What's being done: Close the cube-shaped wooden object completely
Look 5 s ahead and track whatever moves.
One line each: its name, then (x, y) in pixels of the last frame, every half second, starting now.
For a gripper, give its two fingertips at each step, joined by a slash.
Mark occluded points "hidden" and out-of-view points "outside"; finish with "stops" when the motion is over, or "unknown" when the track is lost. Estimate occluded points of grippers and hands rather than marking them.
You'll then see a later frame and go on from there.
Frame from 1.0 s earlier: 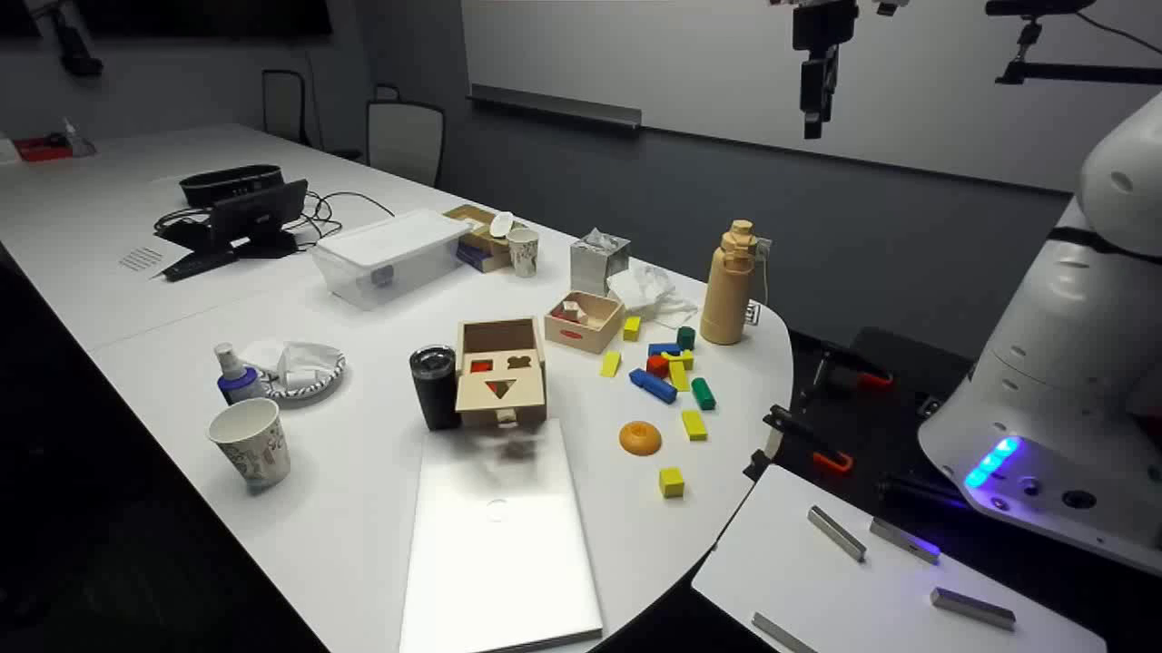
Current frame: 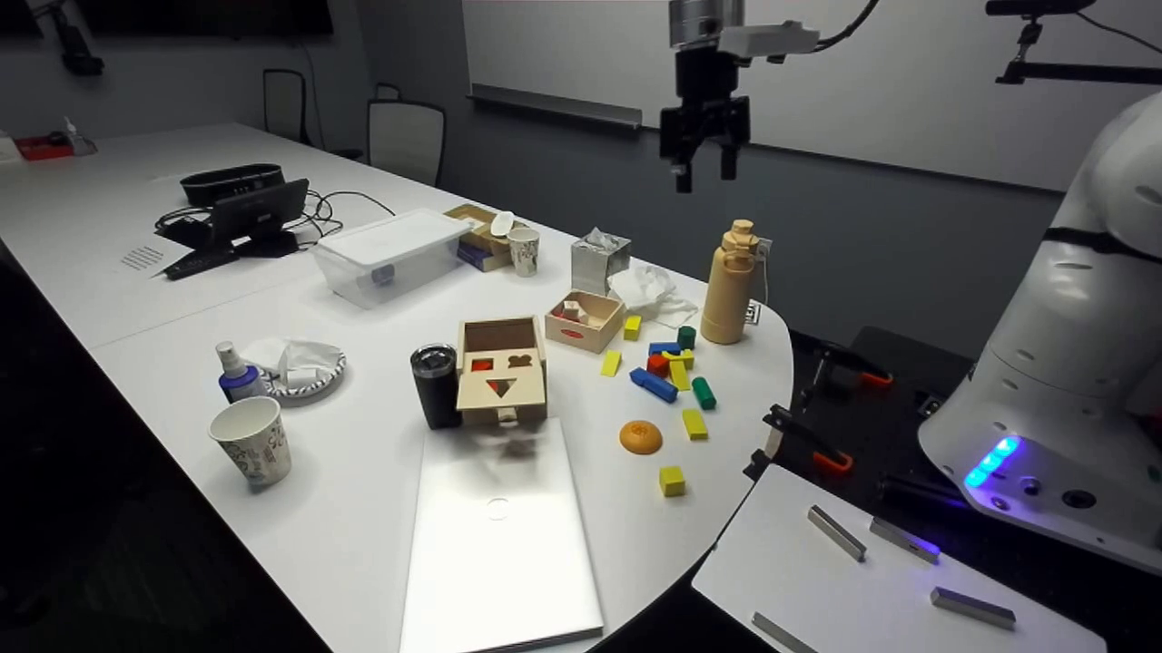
wooden shape-sorter cube: (501, 372) (501, 372) (501, 372) (501, 372) (501, 372) (503, 369) (511, 359) (520, 349) (527, 341) stops
robot gripper: (683, 192)/(728, 178) (580, 274)/(638, 265) (495, 351)/(564, 345) (468, 407)/(540, 403) (459, 437)/(527, 435) (461, 433)/(525, 431) (469, 416)/(530, 416) (484, 396)/(539, 397) (498, 374)/(549, 376) (507, 354)/(558, 356) (492, 343)/(545, 345)

